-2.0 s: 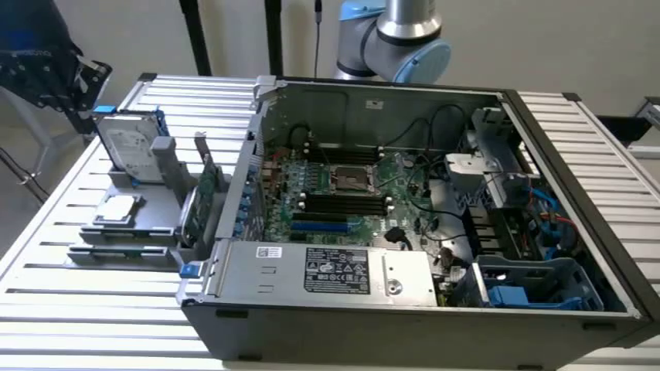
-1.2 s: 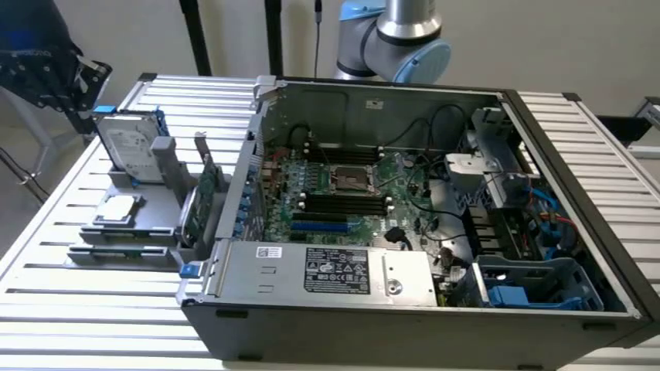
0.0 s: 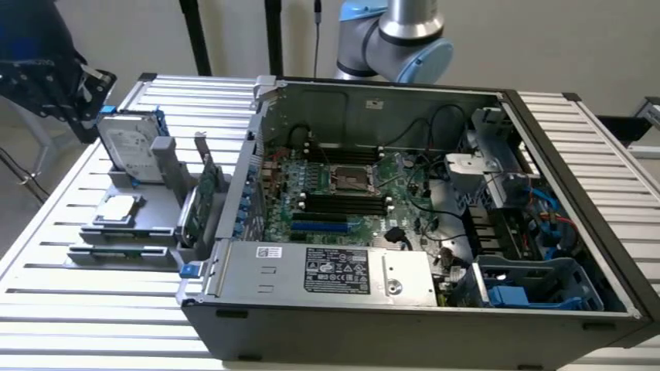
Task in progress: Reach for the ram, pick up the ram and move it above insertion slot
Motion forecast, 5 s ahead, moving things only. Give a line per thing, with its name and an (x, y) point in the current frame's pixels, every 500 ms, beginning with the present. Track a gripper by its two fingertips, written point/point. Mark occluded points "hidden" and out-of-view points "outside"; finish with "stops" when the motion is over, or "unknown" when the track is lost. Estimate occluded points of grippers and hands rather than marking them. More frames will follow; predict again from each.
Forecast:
gripper: (93, 139)/(92, 139) (91, 152)/(90, 152) (91, 167)/(90, 167) (95, 181)/(94, 181) (97, 183)/(96, 183) stops

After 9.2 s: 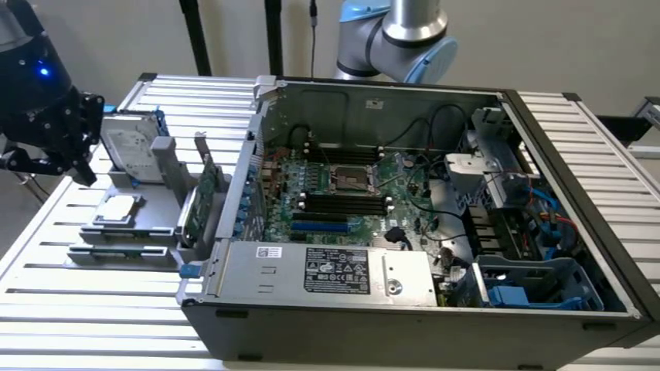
gripper: (88, 183)/(88, 183) (88, 184)/(88, 184) (89, 185)/(89, 185) (93, 183)/(90, 188) (100, 181)/(88, 197) (104, 184)/(90, 203) (106, 189)/(93, 208) (108, 194)/(96, 214) (110, 200)/(98, 220) (112, 206)/(100, 225) (114, 211)/(103, 231)

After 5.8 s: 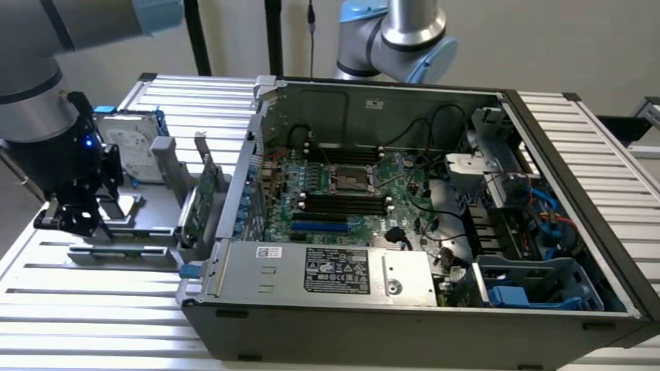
gripper: (117, 220)/(106, 240) (119, 226)/(108, 245) (120, 231)/(110, 250) (123, 235)/(113, 254) (125, 239)/(115, 258) (127, 242)/(118, 262) (129, 245)/(120, 265) (130, 246)/(121, 265) (130, 246)/(122, 265) (130, 249)/(124, 263) (128, 255)/(127, 258)

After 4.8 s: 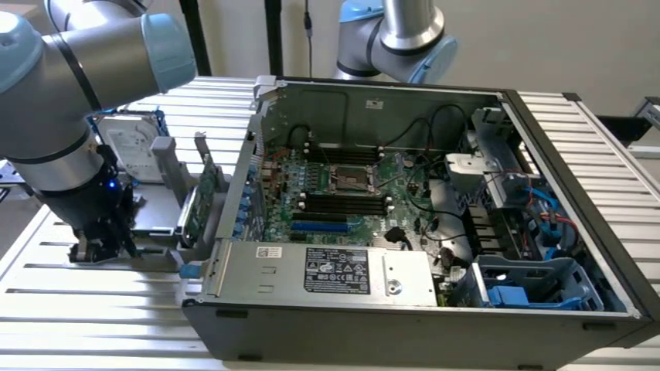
green RAM stick: (123, 254) (123, 254) (123, 254) (122, 252) (120, 249) (117, 243) (113, 237) (108, 228) (102, 218) (96, 207) (91, 195)
gripper: (129, 253)/(126, 260) (128, 255)/(127, 258) (129, 255)/(128, 257) (128, 254)/(127, 257) (128, 253)/(127, 255) (124, 247)/(123, 249) (118, 238)/(117, 240) (112, 228)/(110, 231) (107, 218)/(106, 221) (104, 207)/(103, 210) (104, 195)/(103, 197)

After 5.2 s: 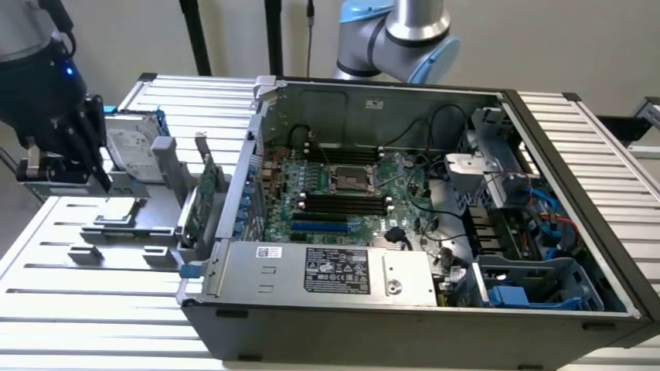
green RAM stick: (89, 190) (95, 177) (101, 164) (119, 159) (140, 156) (161, 154) (181, 154) (203, 153) (224, 152) (244, 148) (261, 142)
gripper: (103, 189)/(102, 191) (105, 175)/(104, 178) (119, 164)/(118, 167) (138, 158)/(137, 160) (158, 155)/(158, 157) (179, 153)/(179, 155) (200, 152)/(200, 155) (221, 152)/(221, 155) (242, 152)/(241, 154) (261, 147)/(261, 150) (281, 142)/(281, 144)

